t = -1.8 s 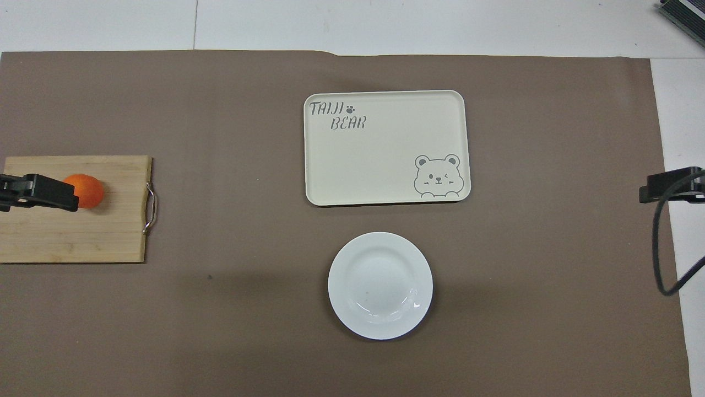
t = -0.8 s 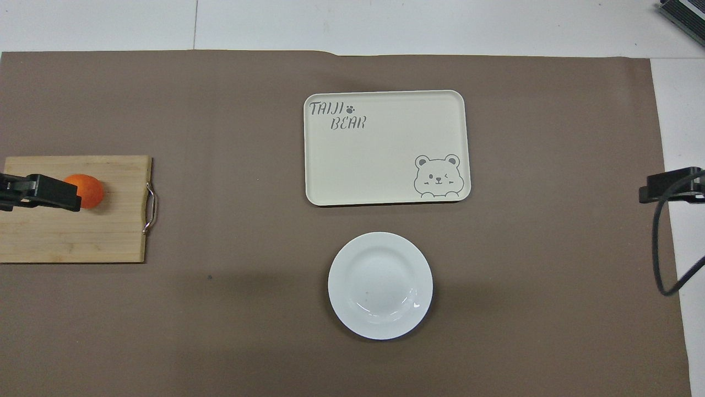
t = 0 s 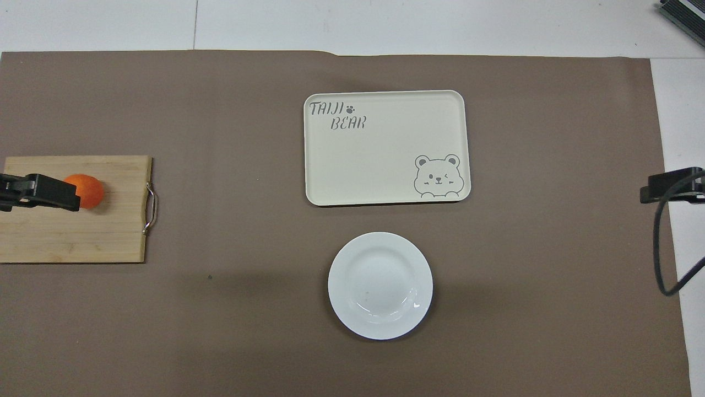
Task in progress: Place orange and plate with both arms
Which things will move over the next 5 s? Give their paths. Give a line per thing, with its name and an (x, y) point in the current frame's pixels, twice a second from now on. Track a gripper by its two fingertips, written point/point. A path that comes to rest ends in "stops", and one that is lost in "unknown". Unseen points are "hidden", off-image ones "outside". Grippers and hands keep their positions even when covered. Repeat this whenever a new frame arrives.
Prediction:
orange: (81, 191) (81, 191) (81, 191) (81, 191) (81, 191) (81, 191) (81, 191) (81, 191) (81, 187) (67, 174) (63, 164)
robot's left gripper: (72, 203)/(9, 204) (70, 203)/(7, 205) (67, 200)/(3, 202) (51, 192)/outside (35, 191)/outside (42, 190)/outside (72, 187)/(29, 182) (97, 186)/(58, 181) (105, 188)/(76, 186) (89, 170)/(57, 171) (82, 162)/(44, 164)
robot's right gripper: outside/(646, 195) outside/(646, 197) outside/(644, 199) outside/(645, 199) outside/(645, 200) outside/(650, 202) (703, 209)/(639, 206) stops

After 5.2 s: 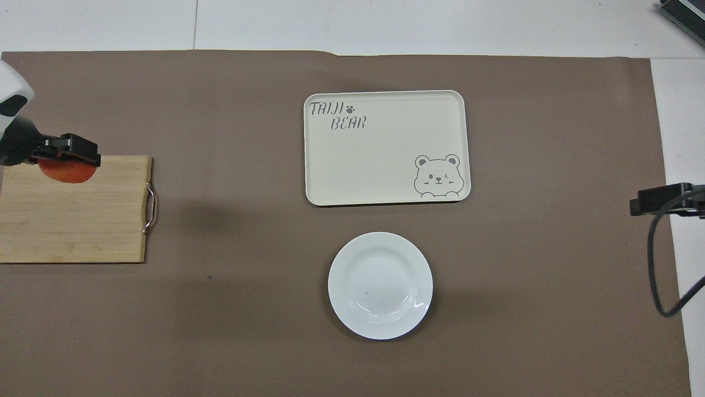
orange: (67, 161) (182, 177) (274, 212) hidden hidden hidden (380, 293) stops
robot's left gripper: (113, 159)/(74, 162) (209, 168)/(169, 175) (296, 203)/(257, 212) (371, 250)/(336, 259) (392, 276)/(360, 283) (398, 281)/(363, 289) (371, 228)/(329, 241) (276, 172)/(230, 182) (165, 171)/(113, 172) (85, 187)/(25, 184) (70, 188)/(7, 186)
robot's right gripper: (700, 211)/(636, 208) (698, 212)/(635, 209) (673, 218)/(617, 219) (668, 223)/(614, 225) (661, 225)/(611, 225) (623, 230)/(581, 228) (552, 230)/(520, 230) (482, 244)/(457, 246) (447, 267)/(426, 273) (432, 287)/(412, 291) (420, 297)/(403, 301)

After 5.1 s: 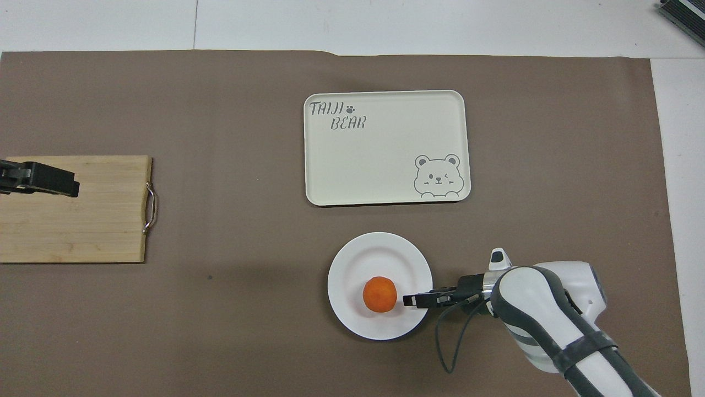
orange: (380, 293) (371, 303) (353, 299) (340, 279) (335, 265) (339, 196) (350, 137) (351, 137) (350, 149) (355, 156) (360, 164)
white round plate: (380, 285) (374, 287) (372, 282) (364, 268) (356, 250) (364, 188) (377, 131) (377, 136) (375, 147) (378, 152) (379, 153)
robot's right gripper: (418, 297)/(404, 301) (411, 297)/(409, 298) (408, 293)/(407, 293) (398, 286)/(397, 286) (392, 260)/(391, 260) (398, 203)/(397, 202) (409, 156)/(408, 155) (406, 161)/(405, 160) (405, 170)/(404, 169) (407, 174)/(407, 173) (424, 178)/(412, 165)

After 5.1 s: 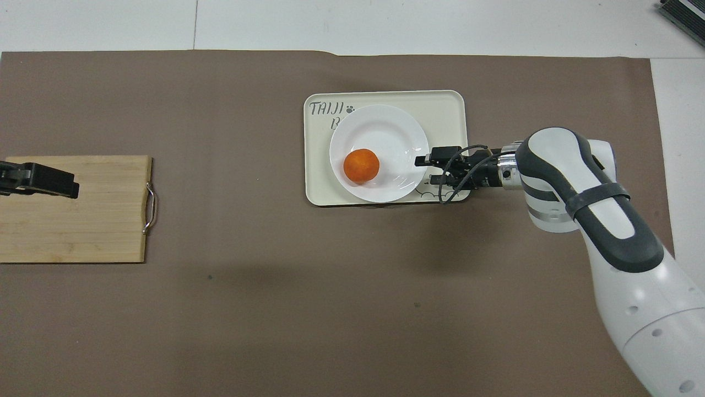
robot's right gripper: (428, 179)/(415, 163) (459, 171)/(434, 155) (520, 164)/(481, 160) (583, 170)/(539, 165) (641, 184)/(590, 178) (688, 198)/(629, 193) (704, 205)/(641, 201) stops

